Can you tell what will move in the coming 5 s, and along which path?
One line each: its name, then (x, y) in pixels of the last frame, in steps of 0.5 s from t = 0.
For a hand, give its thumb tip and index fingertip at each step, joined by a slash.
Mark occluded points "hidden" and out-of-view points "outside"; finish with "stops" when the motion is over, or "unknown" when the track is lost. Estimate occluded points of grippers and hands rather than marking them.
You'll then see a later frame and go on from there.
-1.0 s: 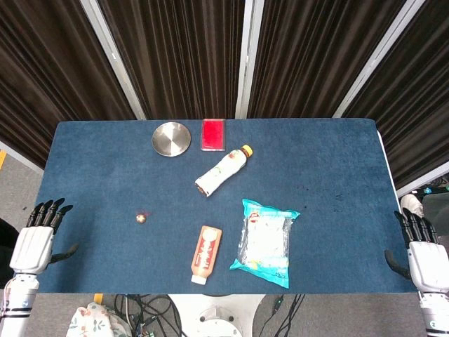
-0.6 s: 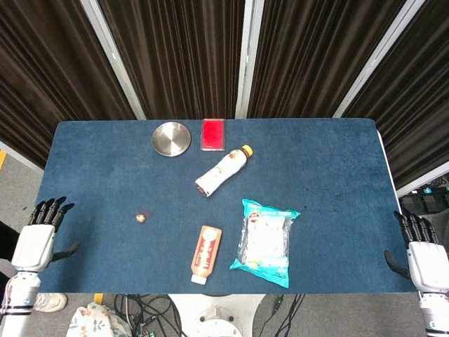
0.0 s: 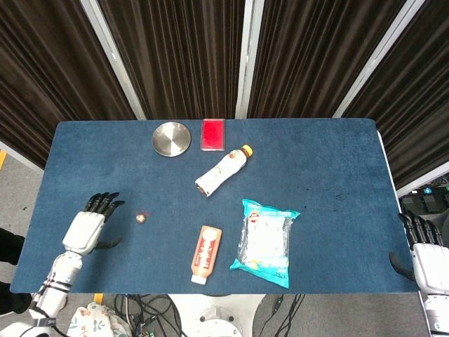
small gold bell with red string: (141, 218) (141, 218) (141, 218) (141, 218) (141, 218) (141, 218) (141, 217) (140, 213) (129, 198) (122, 199) (126, 210)
left robot hand: (121, 237)/(125, 202) (138, 232)/(143, 201) (138, 225)/(142, 206) (138, 222)/(141, 212) (140, 220)/(140, 213) (139, 220)/(140, 213) (139, 219)/(140, 212) (137, 215)/(137, 208) (125, 200)/(123, 193) (119, 201)/(118, 196) (123, 211)/(124, 206)

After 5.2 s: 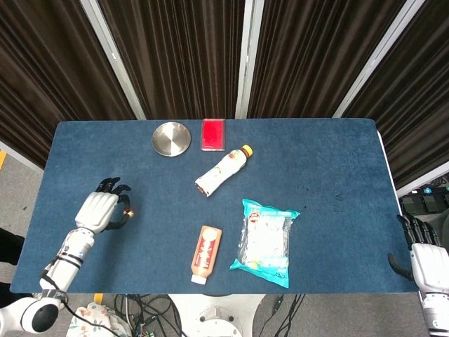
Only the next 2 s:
left robot hand: (127, 214)/(128, 209) (131, 215)/(132, 210) (133, 217)/(134, 212) (133, 218)/(135, 202) (133, 220)/(138, 187)

